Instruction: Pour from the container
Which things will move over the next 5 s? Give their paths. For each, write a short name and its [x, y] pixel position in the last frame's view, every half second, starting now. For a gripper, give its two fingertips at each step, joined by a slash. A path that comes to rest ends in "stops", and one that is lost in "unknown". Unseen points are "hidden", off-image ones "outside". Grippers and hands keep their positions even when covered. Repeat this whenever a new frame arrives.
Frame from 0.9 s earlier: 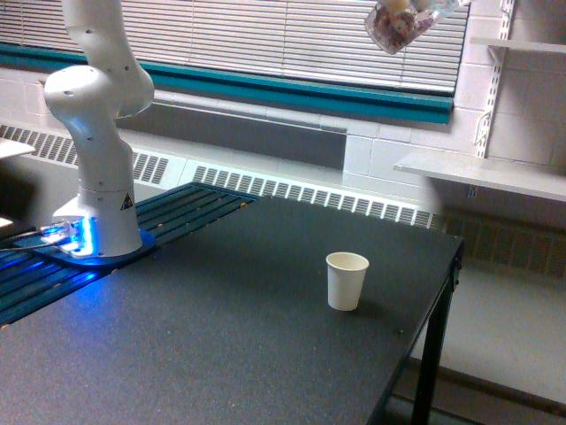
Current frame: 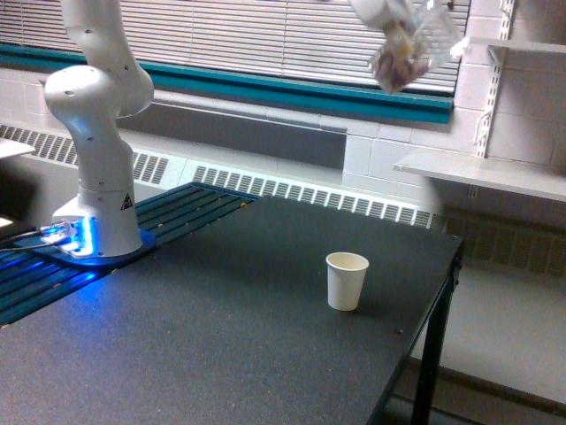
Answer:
clear plastic cup: [418, 44] [393, 110] [369, 161] [347, 189] [330, 209] [318, 225] [314, 233] [316, 236] [318, 235] [322, 234] [326, 233]
wrapped candies: [397, 68] [373, 127] [349, 174] [327, 199] [312, 217] [302, 230] [299, 239] [301, 241] [305, 242] [308, 241] [312, 240]
gripper: [415, 56]/[417, 56] [393, 125]/[394, 124] [365, 169]/[366, 168] [343, 194]/[344, 194] [329, 213]/[329, 212] [316, 228]/[317, 227] [313, 236]/[313, 235] [315, 237]/[315, 237] [316, 238]/[316, 237] [322, 235]/[322, 234] [326, 233]/[326, 233]

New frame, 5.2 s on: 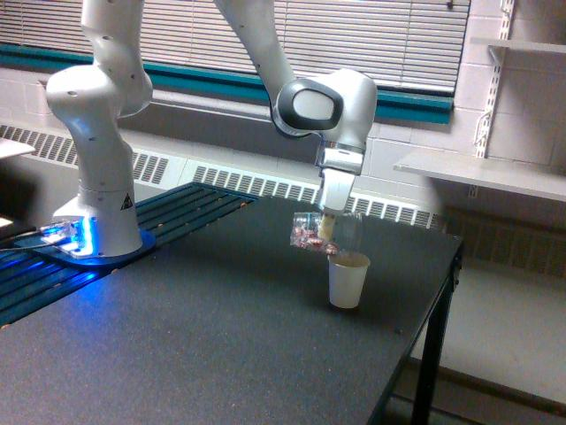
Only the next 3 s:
white paper cup: [348, 279] [348, 279] [348, 280] [351, 280] [361, 282] stops
wrapped candies: [313, 240] [314, 240] [319, 241] [339, 250] [361, 264] hidden hidden
gripper: [325, 234]/[325, 234] [321, 237]/[321, 237] [327, 234]/[327, 234] [332, 234]/[331, 234] [331, 233]/[330, 233] [330, 231]/[329, 231] [329, 221]/[328, 221]

